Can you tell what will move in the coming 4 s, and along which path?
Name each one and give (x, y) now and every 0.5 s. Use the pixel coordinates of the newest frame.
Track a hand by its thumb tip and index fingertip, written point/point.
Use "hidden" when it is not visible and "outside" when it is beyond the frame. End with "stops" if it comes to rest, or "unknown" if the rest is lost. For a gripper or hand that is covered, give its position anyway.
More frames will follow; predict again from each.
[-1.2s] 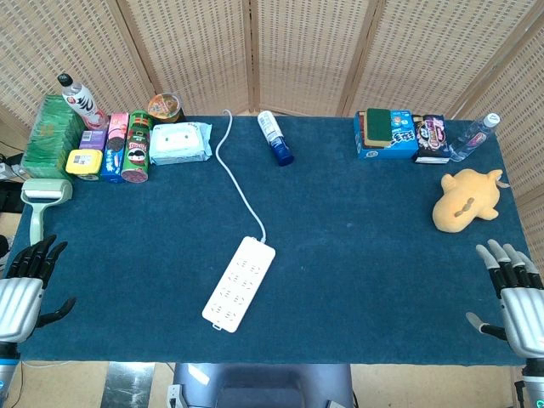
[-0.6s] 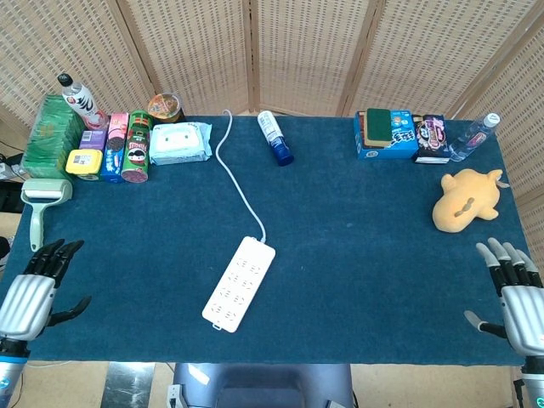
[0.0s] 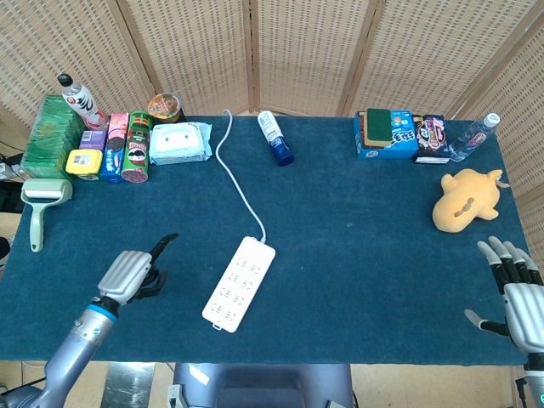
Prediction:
left hand: (165, 273)/(177, 235) (217, 273)/(229, 255) (230, 270)/(241, 254) (236, 269)/(246, 254) (239, 269)/(249, 254) (241, 269)/(252, 254) (242, 269)/(252, 254) (242, 266)/(252, 250) (241, 262)/(252, 245)

